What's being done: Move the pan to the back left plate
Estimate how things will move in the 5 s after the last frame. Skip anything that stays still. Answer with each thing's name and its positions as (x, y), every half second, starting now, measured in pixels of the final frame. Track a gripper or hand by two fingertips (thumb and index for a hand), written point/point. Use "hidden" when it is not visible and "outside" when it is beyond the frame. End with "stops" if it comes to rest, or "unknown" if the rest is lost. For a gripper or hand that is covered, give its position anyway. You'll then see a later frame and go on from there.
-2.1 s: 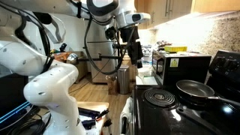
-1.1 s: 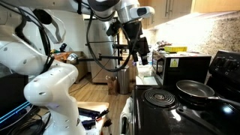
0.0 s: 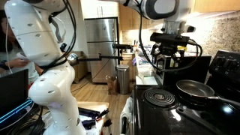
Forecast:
human hand: (23, 59)/(27, 62) (5, 59)/(7, 62) (5, 59)/(7, 62) (6, 60)/(8, 63) (2, 60)/(4, 63) (7, 63)/(10, 65) (6, 63)/(10, 65) (7, 65)/(10, 68) (7, 67)/(10, 69) (7, 68)/(10, 70) (7, 69)/(10, 71)
gripper: (172, 68)/(156, 64) (174, 72)/(158, 67) (186, 82)/(168, 78) (199, 86)/(181, 84) (200, 86)/(183, 84) (209, 91)/(192, 91) (223, 95)/(206, 96) (226, 95)/(210, 98) (229, 96)/(212, 99) (228, 98)/(212, 101) (229, 100)/(214, 104)

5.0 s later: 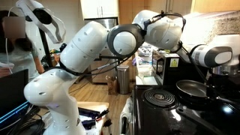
frying pan: (199, 91) (199, 91) (200, 91) (199, 92) (195, 92) (190, 90) (183, 88) (177, 88) (173, 90) (169, 93) (163, 94)
human hand: (7, 69)/(10, 71) (5, 67)/(8, 69) (4, 66)/(6, 67) outside outside (1, 55)/(3, 57) outside outside outside outside outside
gripper: (229, 100)/(214, 104) (226, 103)/(218, 104) (224, 103)/(220, 104) (224, 103)/(219, 104) (216, 103)/(211, 103) (205, 97)/(200, 97) (186, 95)/(181, 94) (171, 94)/(167, 92) (161, 95)/(157, 93) (154, 97)/(150, 95) (151, 102)/(147, 100)

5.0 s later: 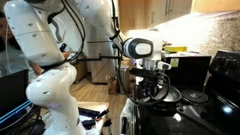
frying pan: (163, 94) (155, 92) (153, 92) (154, 93) (155, 94) (157, 94) (159, 95) (160, 95) stops
gripper: (151, 102)/(147, 100) (152, 102)/(148, 101) (155, 102)/(150, 101) (156, 106)/(151, 105) (157, 106)/(152, 105) (162, 104)/(157, 104) (165, 104)/(160, 104) (167, 104)/(162, 104) (167, 107)/(162, 106) (170, 107)/(160, 106) (175, 105)/(156, 104)

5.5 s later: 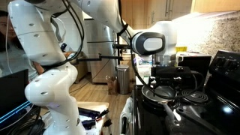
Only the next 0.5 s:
gripper: (173, 98)/(155, 96) (176, 86)/(158, 83)

